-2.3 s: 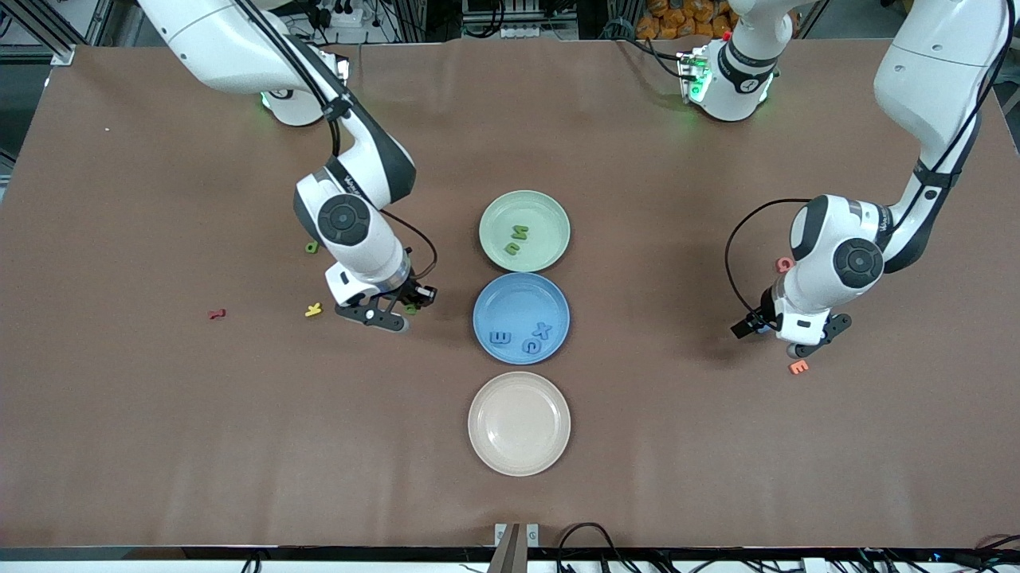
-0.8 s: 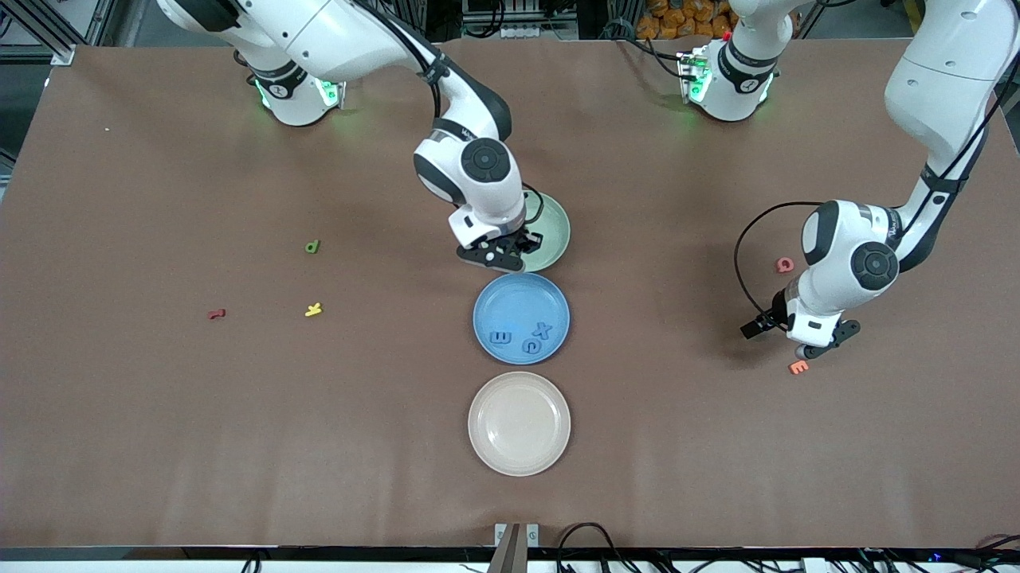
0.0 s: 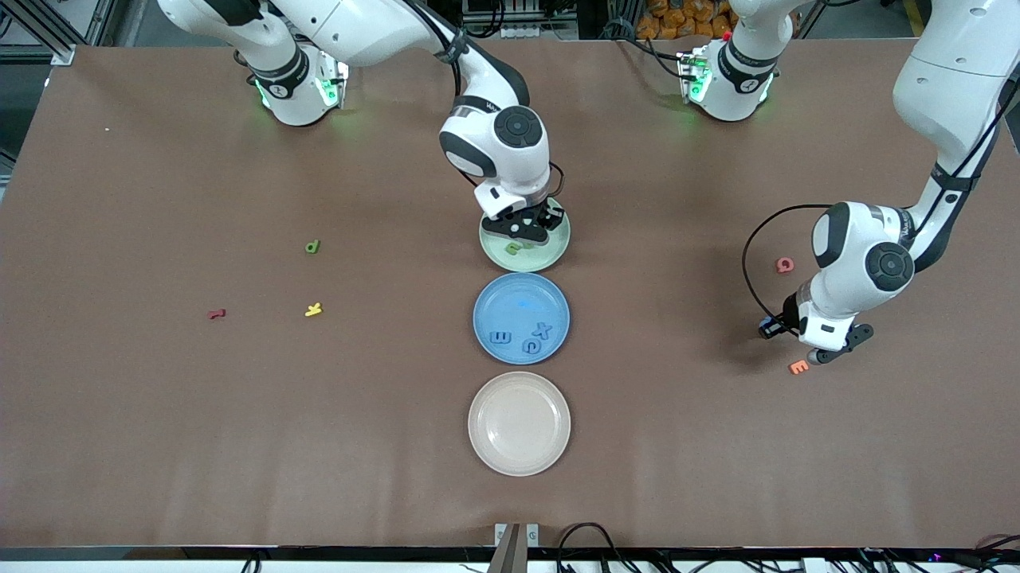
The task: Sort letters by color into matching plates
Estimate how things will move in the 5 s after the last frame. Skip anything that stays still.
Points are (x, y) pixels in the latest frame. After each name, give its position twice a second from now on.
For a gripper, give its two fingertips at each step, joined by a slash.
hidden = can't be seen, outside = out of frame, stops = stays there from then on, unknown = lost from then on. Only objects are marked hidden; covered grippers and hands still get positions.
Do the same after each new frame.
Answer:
small blue letter: (767, 323) (768, 326) hidden hidden hidden hidden (531, 326) (529, 330) stops
robot's left gripper: (765, 334)/(777, 327) (769, 340)/(781, 333) (761, 348)/(774, 340) (728, 358)/(740, 350) (667, 354)/(678, 345) (597, 336)/(609, 328) (535, 318)/(549, 311) (536, 316)/(568, 302) (595, 318)/(640, 303) (647, 315)/(695, 301) (664, 297)/(712, 284)
robot's right gripper: (523, 227)/(540, 231) (507, 225)/(540, 233) (465, 243)/(502, 254) (404, 240)/(443, 251) (359, 243)/(399, 253) (327, 250)/(366, 258) (297, 258)/(334, 263) (298, 254)/(331, 258) (299, 249)/(327, 254) stops

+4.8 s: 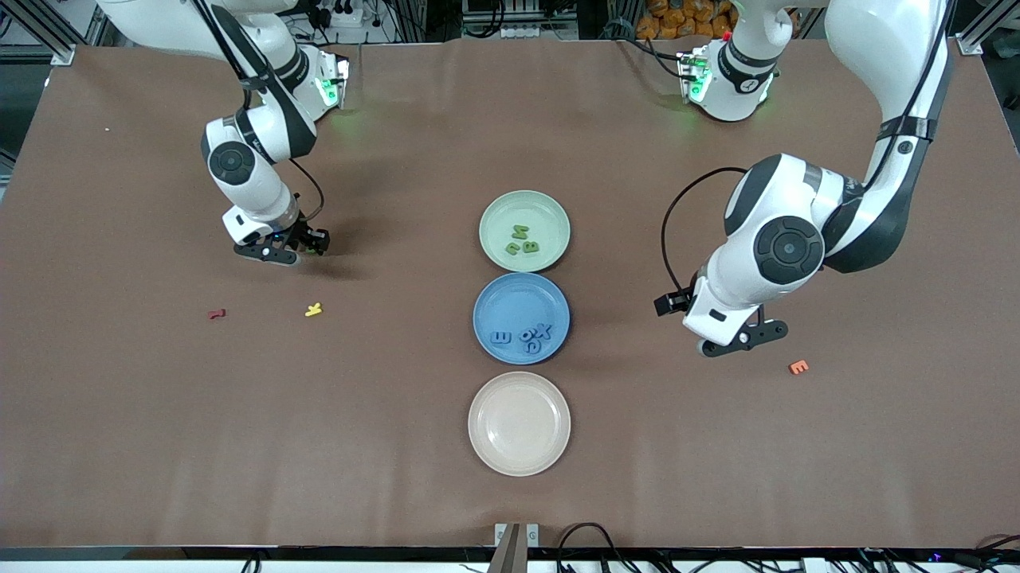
robot's left gripper: (668, 308)/(716, 294) (672, 288)/(719, 274) (700, 261)/(746, 249) (726, 260)/(775, 249) (761, 256)/(815, 248) (806, 247)/(865, 242) (855, 241)/(917, 238) (859, 242)/(921, 239) (881, 250)/(940, 241) (886, 245)/(945, 237) (874, 243)/(935, 237)
robot's right gripper: (296, 247)/(320, 251) (301, 247)/(320, 251) (306, 250)/(317, 252) (306, 251)/(317, 253) (310, 254)/(321, 255) (317, 255)/(328, 257) (324, 262)/(336, 263) (332, 270)/(343, 271) (337, 278)/(349, 279) (378, 277)/(391, 277) (444, 264)/(456, 266)

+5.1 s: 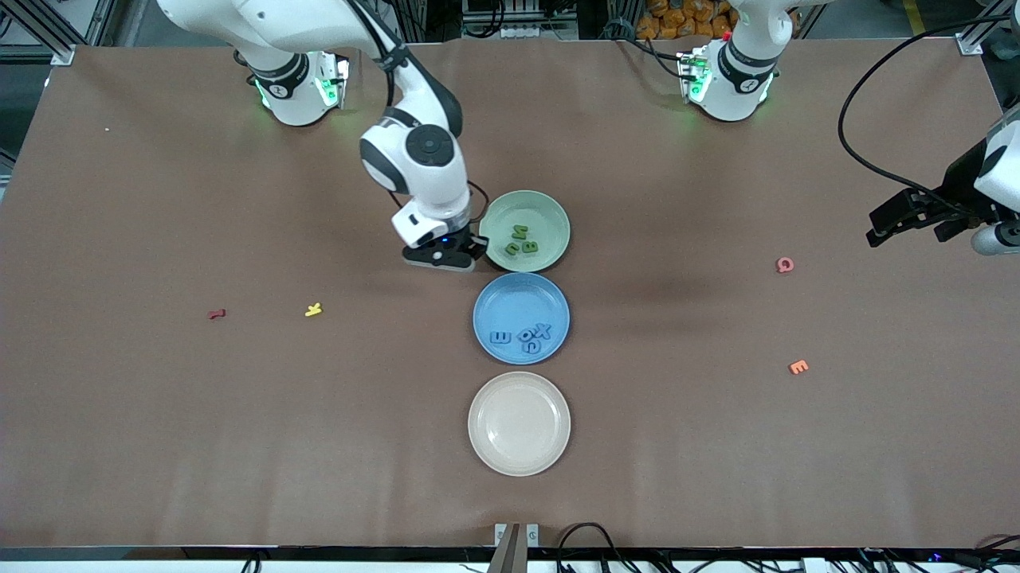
robot's left gripper: (873, 242)/(935, 236) (863, 240)/(926, 236) (872, 238)/(935, 233) (882, 228)/(948, 228) (882, 222)/(949, 224) (879, 220)/(946, 223) (880, 220)/(947, 222) (881, 219)/(948, 222) (889, 220)/(956, 221) stops
robot's right gripper: (451, 262)/(463, 264) (491, 246)/(502, 248) (499, 241)/(518, 244) (491, 242)/(520, 248) (476, 258)/(507, 266) (428, 273)/(468, 281) (367, 286)/(417, 293) (303, 281)/(357, 284) (219, 261)/(279, 256) (158, 248)/(219, 247) (95, 236)/(158, 237)

